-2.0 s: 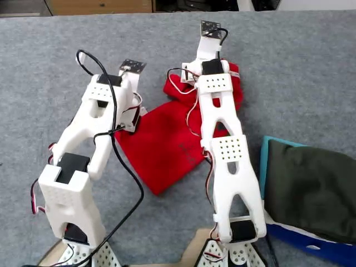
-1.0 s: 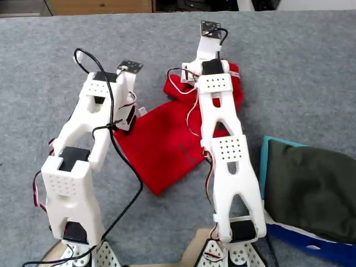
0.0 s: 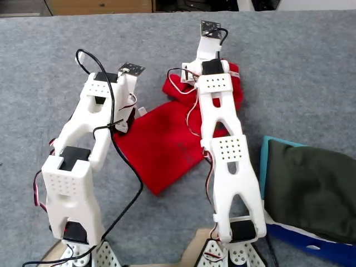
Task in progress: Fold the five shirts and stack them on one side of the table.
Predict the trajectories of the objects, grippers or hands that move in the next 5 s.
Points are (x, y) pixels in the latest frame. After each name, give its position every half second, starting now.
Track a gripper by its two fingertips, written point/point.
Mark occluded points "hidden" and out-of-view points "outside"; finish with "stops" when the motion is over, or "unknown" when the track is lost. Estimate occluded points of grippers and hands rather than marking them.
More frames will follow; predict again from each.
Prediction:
red shirt: (181, 127) (177, 123) (173, 119) (169, 84) (184, 80) (180, 101) (157, 113) (146, 100) (147, 97) (148, 112) (149, 127)
left gripper: (118, 133)/(122, 134) (117, 118)/(122, 118) (117, 102)/(121, 102) (84, 66)/(89, 66) outside outside (13, 78)/(20, 78) (44, 58)/(49, 58) (51, 39)/(56, 39) (57, 67)/(61, 67) (65, 103)/(70, 103)
right gripper: (199, 86)/(204, 85) (201, 80)/(205, 79) (202, 74)/(207, 73) (234, 31)/(239, 30) outside outside outside (202, 4)/(207, 3) (199, 6)/(204, 5) (201, 34)/(206, 33) (203, 72)/(208, 71)

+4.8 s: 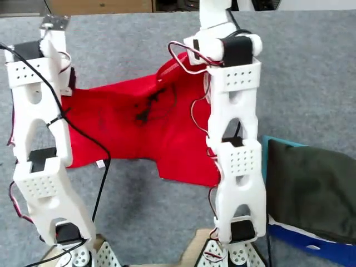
red shirt: (149, 125) (149, 131) (148, 132) (147, 132) (147, 132) (146, 133) (146, 133) (147, 130) (147, 125) stops
left gripper: (64, 93)/(68, 93) (67, 118)/(72, 118) (69, 140)/(73, 140) (72, 161)/(77, 161) (70, 163)/(80, 160) (69, 151)/(80, 146) (72, 133)/(81, 127) (68, 116)/(76, 111) (60, 95)/(67, 89) (52, 103)/(61, 97) (44, 146)/(55, 138)
right gripper: (204, 60)/(209, 60) (201, 89)/(206, 88) (208, 139)/(213, 138) (213, 170)/(218, 169) (214, 175)/(222, 173) (211, 154)/(222, 152) (207, 120)/(218, 118) (211, 101)/(222, 100) (215, 89)/(226, 89) (192, 92)/(203, 89) (174, 151)/(185, 146)

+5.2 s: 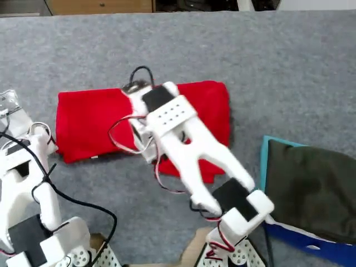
left gripper: (47, 157)/(58, 150) (47, 156)/(57, 150) (47, 156)/(57, 150) (47, 156)/(57, 150) (47, 156)/(57, 150) (52, 158)/(62, 151) (64, 161)/(74, 156) (76, 165)/(87, 160) (69, 164)/(80, 158) (65, 160)/(77, 152) (64, 161)/(75, 156)
right gripper: (154, 164)/(165, 158) (157, 172)/(169, 166) (158, 169)/(164, 165) (155, 165)/(161, 161) (152, 162)/(158, 158) (154, 155)/(160, 151) (163, 142)/(170, 139) (172, 129)/(180, 126) (180, 124)/(188, 121) stops

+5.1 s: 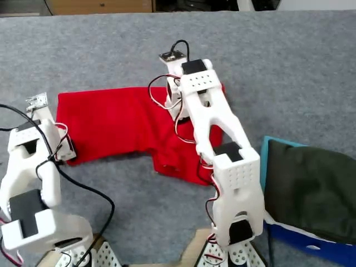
left gripper: (64, 162)/(75, 157) (65, 156)/(71, 153) (58, 134)/(64, 132) (58, 143)/(66, 140) (56, 145)/(66, 141) (48, 146)/(59, 142) (54, 157)/(65, 152) (64, 167)/(75, 161) (62, 167)/(73, 160) (63, 162)/(73, 156) (65, 156)/(73, 153)
right gripper: (182, 123)/(190, 121) (182, 123)/(190, 121) (182, 123)/(190, 121) (182, 123)/(190, 121) (179, 121)/(187, 119) (161, 111)/(168, 108) (133, 118)/(141, 114) (138, 112)/(145, 108) (129, 117)/(136, 113) (129, 125)/(136, 121) (133, 133)/(140, 129)

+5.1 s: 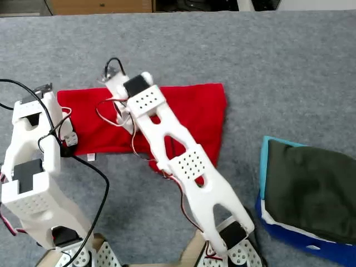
left gripper: (65, 155)/(73, 152) (55, 153)/(63, 149) (60, 136)/(68, 131) (62, 122)/(70, 117) (57, 117)/(65, 112) (52, 112)/(61, 107) (41, 125)/(50, 119) (26, 151)/(36, 144) stops
right gripper: (133, 135)/(141, 130) (133, 118)/(141, 113) (173, 108)/(182, 105) (199, 114)/(208, 111) (198, 128)/(206, 123) (197, 142)/(204, 135) (191, 162)/(197, 153) (181, 186)/(186, 176) (184, 180)/(188, 173) (186, 174)/(189, 169) (184, 155)/(186, 151)

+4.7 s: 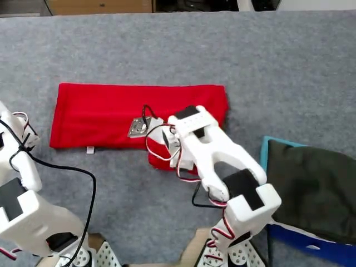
red shirt: (141, 121) (140, 118) (139, 115) (139, 114) (139, 115) (139, 115) (140, 115) (141, 114) (143, 114) (155, 113) (173, 111)
left gripper: (27, 152)/(37, 145) (27, 152)/(37, 145) (27, 152)/(37, 144) (29, 151)/(39, 144) (34, 147)/(45, 139) (47, 134)/(59, 128) (58, 122)/(70, 118) (64, 117)/(73, 114) (70, 112)/(76, 110) (107, 108)/(112, 107) (167, 105)/(172, 105)
right gripper: (187, 172)/(190, 167) (182, 144)/(183, 140) (177, 122)/(178, 117) (174, 110)/(175, 104) (182, 106)/(184, 98) (200, 109)/(205, 101) (210, 110)/(216, 103) (211, 102)/(218, 95) (212, 93)/(221, 88) (231, 88)/(240, 86) (261, 87)/(271, 88)

